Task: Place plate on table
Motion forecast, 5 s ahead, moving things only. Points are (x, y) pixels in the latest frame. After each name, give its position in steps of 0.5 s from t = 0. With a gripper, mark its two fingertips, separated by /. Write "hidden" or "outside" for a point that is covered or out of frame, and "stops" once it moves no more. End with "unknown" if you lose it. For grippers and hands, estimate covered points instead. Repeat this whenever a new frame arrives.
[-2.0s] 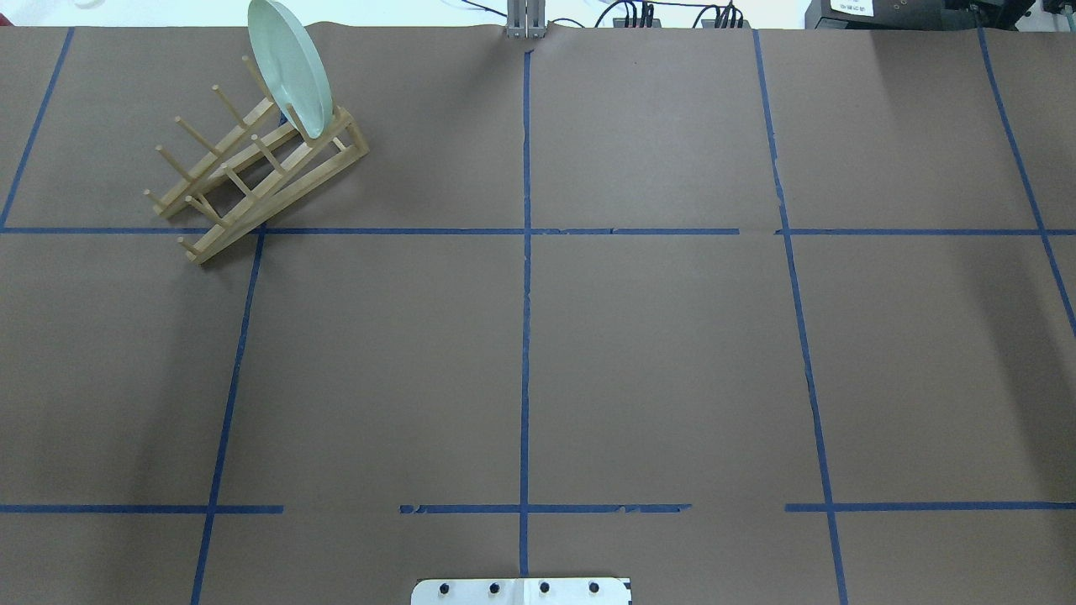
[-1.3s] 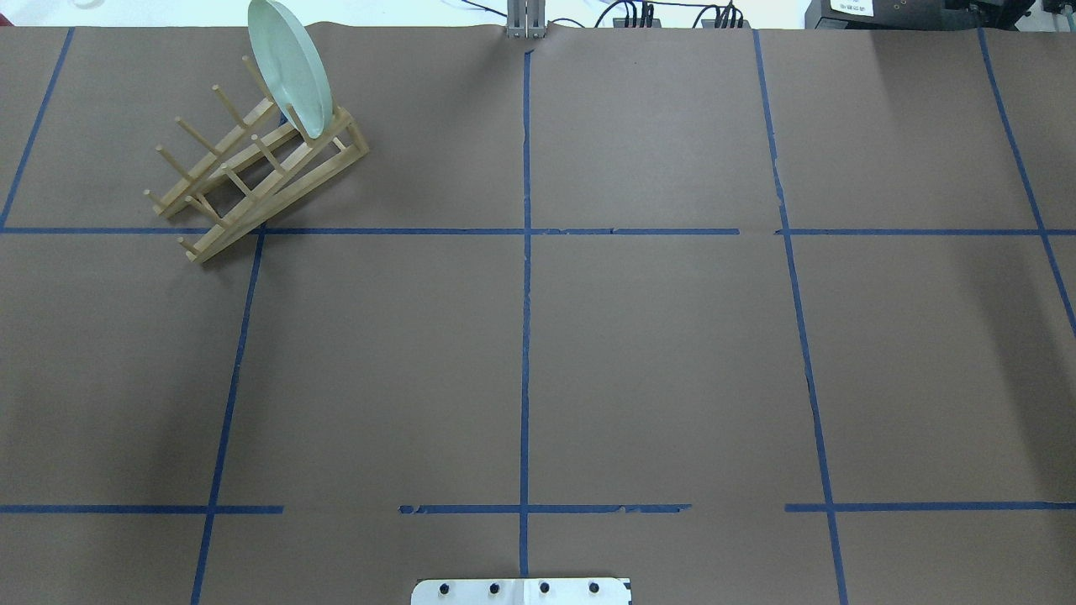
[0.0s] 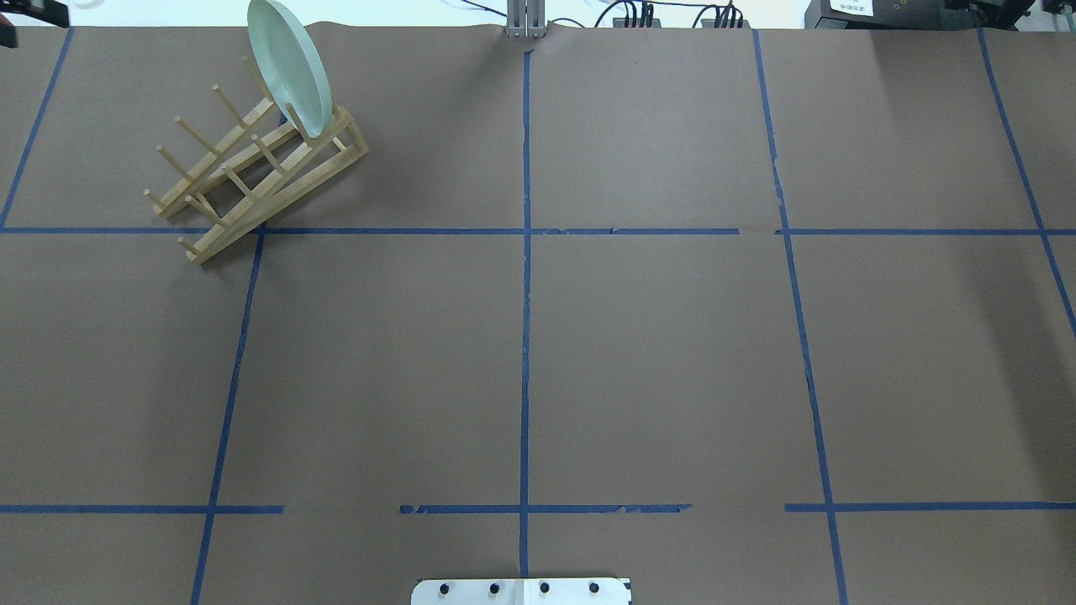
pale green plate: (289, 67) (289, 67) (289, 67) (289, 67) (289, 67) (289, 67) (275, 53) (242, 20) (251, 40) (275, 77) (302, 118)
robot's left gripper: (24, 40)/(73, 21) (183, 61)/(216, 9) (244, 48)/outside (273, 50)/outside (284, 44)/(301, 7) (290, 43)/(305, 13) (296, 29)/(302, 19) outside outside outside (368, 110)/(371, 110)

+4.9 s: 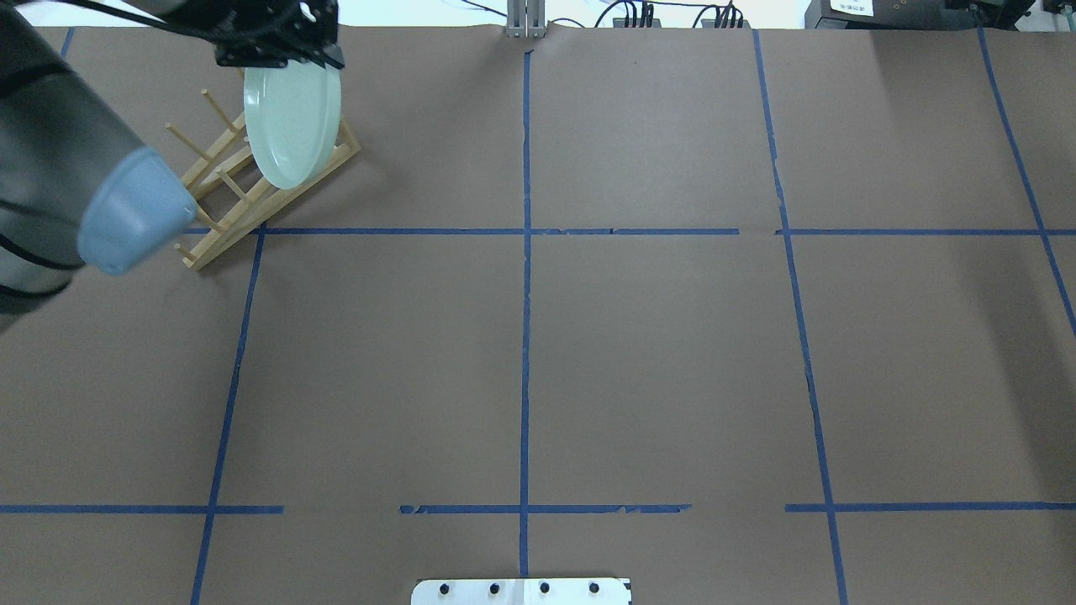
pale green plate: (293, 106) (332, 160) (371, 214) (402, 259) (401, 265) stops
robot's left gripper: (340, 68)/(342, 68) (423, 207)/(425, 208) (443, 269)/(445, 269) (457, 295)/(461, 297) (452, 275)/(486, 296) (388, 191)/(454, 221) (175, 86)/(249, 103) outside outside outside outside

